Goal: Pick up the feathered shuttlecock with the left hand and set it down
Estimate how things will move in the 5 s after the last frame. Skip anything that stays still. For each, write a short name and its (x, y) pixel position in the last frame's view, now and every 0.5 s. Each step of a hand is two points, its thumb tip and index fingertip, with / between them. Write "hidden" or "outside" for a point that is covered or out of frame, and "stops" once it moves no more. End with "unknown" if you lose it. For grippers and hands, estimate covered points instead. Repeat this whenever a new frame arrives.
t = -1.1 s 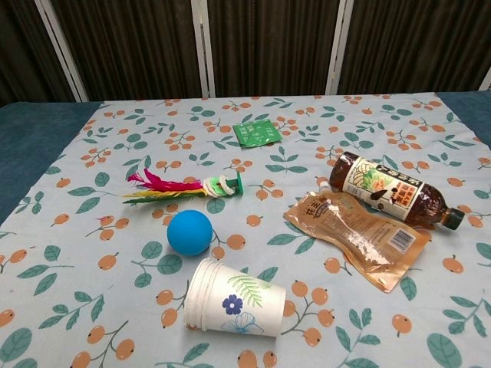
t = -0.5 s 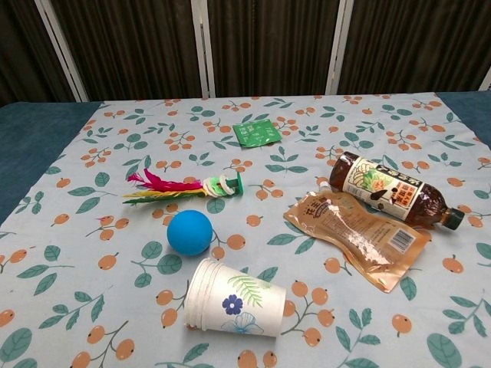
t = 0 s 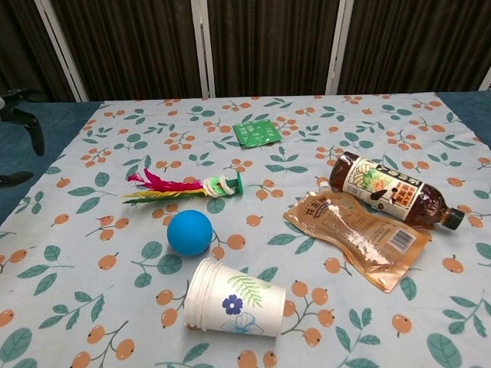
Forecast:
colorful feathered shuttlecock: (187, 187) (187, 187) (187, 187) (187, 187) (185, 186) (177, 178) (173, 153) (176, 120) (164, 130) (147, 147) (137, 160)
left robot hand: (32, 175)/(40, 154) (97, 191)/(101, 176) (128, 202)/(130, 189) (137, 201)/(138, 190) (135, 196)/(133, 190) (129, 176)/(127, 171) (136, 130)/(134, 125) (160, 76)/(158, 70) (148, 92)/(146, 86) (130, 111)/(128, 106) (102, 103)/(104, 70)

